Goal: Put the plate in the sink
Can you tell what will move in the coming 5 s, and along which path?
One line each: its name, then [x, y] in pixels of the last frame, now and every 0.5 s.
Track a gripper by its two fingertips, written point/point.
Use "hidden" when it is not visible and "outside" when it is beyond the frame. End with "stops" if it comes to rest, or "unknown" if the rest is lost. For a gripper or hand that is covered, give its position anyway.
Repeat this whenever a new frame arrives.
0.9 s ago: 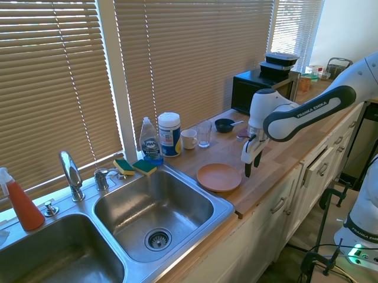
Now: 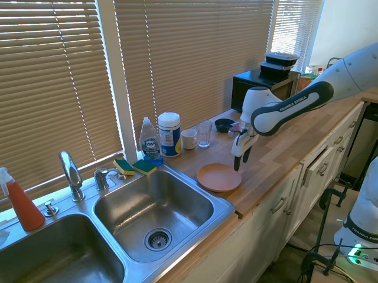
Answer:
orange plate: [219, 177] [219, 177] [219, 177] [219, 178] [218, 179] [217, 180] [217, 179] [207, 171] [197, 166] [178, 184] [156, 213]
gripper: [242, 164]/[234, 171] [230, 165]/[222, 170] [229, 167]/[223, 173] [227, 169]/[221, 175] [226, 171]/[222, 174] [226, 173]/[224, 174] [224, 171]/[224, 171] [221, 161]/[221, 161] [210, 156]/[210, 156] [189, 171]/[189, 171] [167, 196]/[167, 196]

